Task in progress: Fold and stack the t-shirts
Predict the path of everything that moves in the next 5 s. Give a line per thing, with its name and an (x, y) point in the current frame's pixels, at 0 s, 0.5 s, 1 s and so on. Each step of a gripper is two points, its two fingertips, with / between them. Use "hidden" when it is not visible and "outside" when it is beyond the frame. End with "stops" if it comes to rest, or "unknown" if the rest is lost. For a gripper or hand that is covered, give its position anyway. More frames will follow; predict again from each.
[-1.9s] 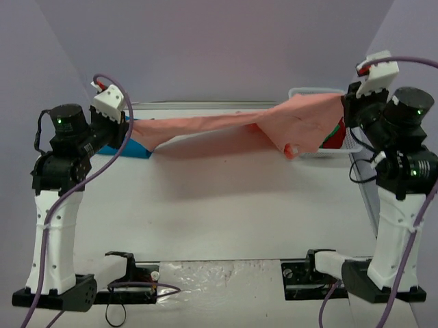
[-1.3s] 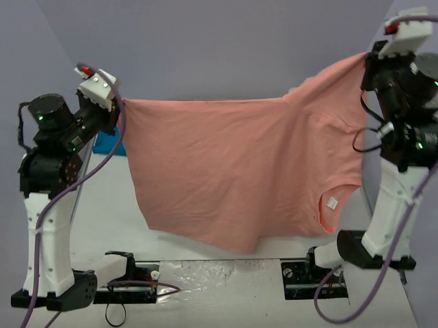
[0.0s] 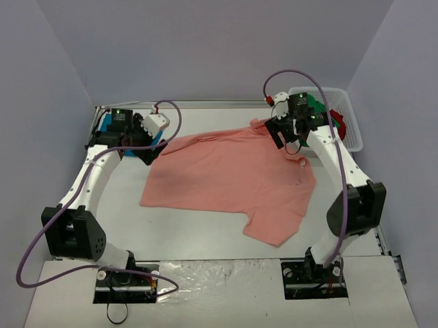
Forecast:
salmon pink t-shirt: (235, 179) (235, 179) (235, 179) (235, 179) (235, 178) (234, 171) (230, 161) stops
robot's left gripper: (140, 140)/(157, 157) (145, 192)/(152, 210) (145, 199)/(150, 215) (146, 203)/(146, 204) (146, 202)/(146, 203) (141, 194)/(142, 195) (139, 178)/(140, 179) (136, 174)/(137, 174) (136, 175)/(137, 176) (137, 175)/(137, 176) (138, 179)/(139, 179)
robot's right gripper: (278, 143)/(296, 132) (281, 172)/(299, 160) (284, 172)/(303, 161) (284, 181)/(299, 170) (285, 199)/(286, 198) (280, 188)/(281, 187) (269, 166)/(270, 165) (273, 170)/(278, 163) (266, 219)/(267, 217) (265, 227)/(269, 218) (267, 220)/(270, 214)

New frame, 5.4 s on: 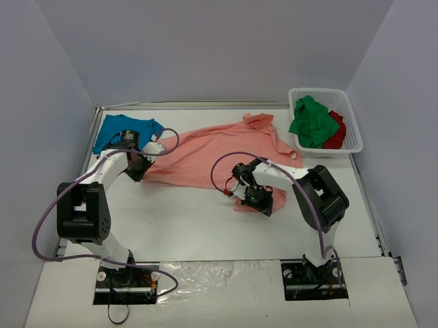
salmon pink t-shirt: (230, 159) (229, 160) (228, 166) (227, 170) (226, 172) (226, 176) stops
robot's left gripper: (139, 178)/(140, 179) (135, 171)/(136, 172) (135, 182)/(136, 183) (134, 191)/(135, 192) (132, 205)/(133, 206) (130, 214)/(131, 215) (132, 207)/(132, 208) (134, 202)/(134, 203) (134, 197)/(137, 201) (132, 189)/(135, 194) (131, 212)/(135, 219)
robot's right gripper: (268, 215)/(269, 214) (275, 199)/(276, 197) (277, 202)/(278, 200) (279, 191)/(280, 190) (290, 195)/(291, 194) (296, 203)/(297, 202) (291, 188)/(292, 186) (281, 166)/(282, 165) (272, 168)/(277, 163) (281, 179)/(289, 170) (290, 196)/(300, 186)

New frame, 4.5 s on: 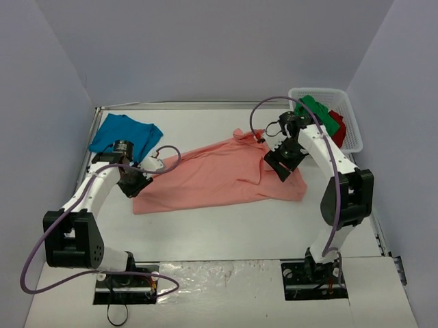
salmon pink t-shirt: (224, 176) (224, 176) (224, 176) (224, 176) (224, 176) (225, 176) (227, 176) (228, 175) (228, 165) (225, 146) (215, 140)
robot's left gripper: (132, 190)/(135, 196) (132, 212)/(135, 219) (135, 209)/(139, 218) (137, 211)/(138, 212) (138, 210)/(138, 211) (138, 209)/(138, 210) (137, 208)/(138, 209) (135, 204)/(136, 205) (133, 175)/(134, 176) (140, 139)/(141, 140) (128, 125)/(130, 126)
robot's right gripper: (282, 181)/(290, 171) (290, 196)/(300, 186) (289, 198)/(301, 188) (292, 207)/(304, 196) (294, 208)/(305, 198) (298, 204)/(300, 202) (306, 196)/(307, 196) (307, 197)/(309, 196) (304, 168)/(305, 167) (296, 124)/(298, 123) (311, 106)/(312, 105)

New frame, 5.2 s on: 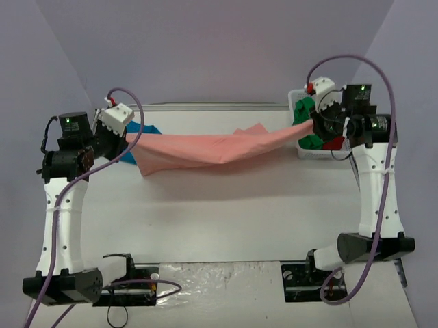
salmon pink t-shirt: (211, 148) (232, 187) (232, 193) (226, 158) (222, 146) (224, 174) (229, 193) stops
robot's left gripper: (126, 141)/(127, 142) (132, 191)/(134, 192) (134, 206)/(135, 207) (140, 166)/(141, 166) (123, 131)/(124, 131) (139, 207)/(140, 208) (137, 217)/(138, 221) (144, 193)/(145, 195) (152, 167)/(153, 168) (153, 160)/(155, 160) (151, 158)/(155, 160)
robot's right gripper: (314, 129)/(316, 128) (321, 192)/(322, 191) (319, 204)/(321, 202) (301, 152)/(303, 151) (316, 107)/(317, 106) (306, 197)/(307, 196) (306, 211)/(317, 200) (296, 185)/(304, 180) (271, 154)/(281, 148) (272, 146)/(282, 141) (272, 147)/(282, 141)

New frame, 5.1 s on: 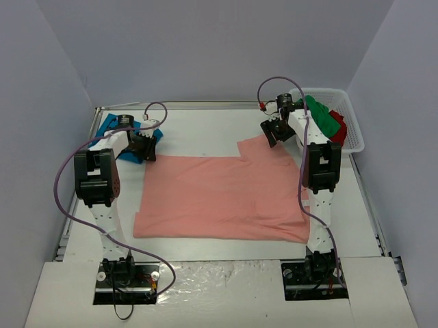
salmon pink t-shirt: (229, 194) (228, 193) (228, 193) (227, 193) (227, 193) (227, 191) (227, 191) (229, 191) (230, 192) (228, 198) (227, 205)
robot's left gripper: (151, 158)/(155, 160) (150, 156)/(157, 159) (148, 153)/(155, 156) (154, 155)/(155, 156) (154, 156)/(155, 157) (154, 157)/(155, 158) (156, 158)/(157, 159) (158, 156)/(159, 156) (154, 154)/(155, 154) (148, 162)/(149, 162) (141, 176)/(142, 177)
robot's right gripper: (272, 147)/(282, 141) (272, 149)/(282, 143) (272, 151)/(282, 146) (271, 146)/(281, 140) (266, 141)/(277, 137) (266, 140)/(273, 137) (269, 138)/(271, 137) (270, 142)/(271, 141) (278, 134)/(279, 133) (288, 157)/(289, 156) (296, 176)/(297, 175)

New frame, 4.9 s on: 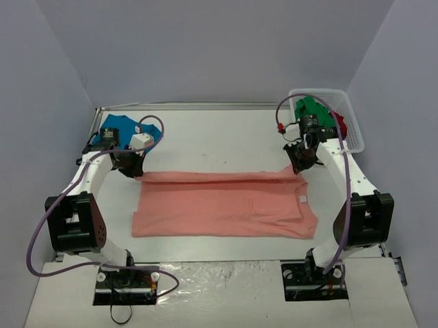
robot's left gripper: (141, 173)/(142, 174) (142, 184)/(143, 185) (142, 198)/(145, 201) (147, 190)/(153, 197) (142, 182)/(155, 192) (141, 184)/(156, 194) (150, 194)/(152, 196) (153, 196)/(154, 197) (154, 193)/(155, 193) (154, 185)/(155, 186) (154, 188)/(154, 188)
robot's right gripper: (295, 172)/(296, 171) (297, 186)/(298, 185) (294, 198)/(304, 191) (282, 191)/(295, 183) (274, 185)/(294, 174) (279, 181)/(300, 171) (285, 180)/(292, 177) (286, 186)/(287, 186) (285, 184)/(286, 183) (282, 172)/(283, 172) (281, 173)/(282, 172)

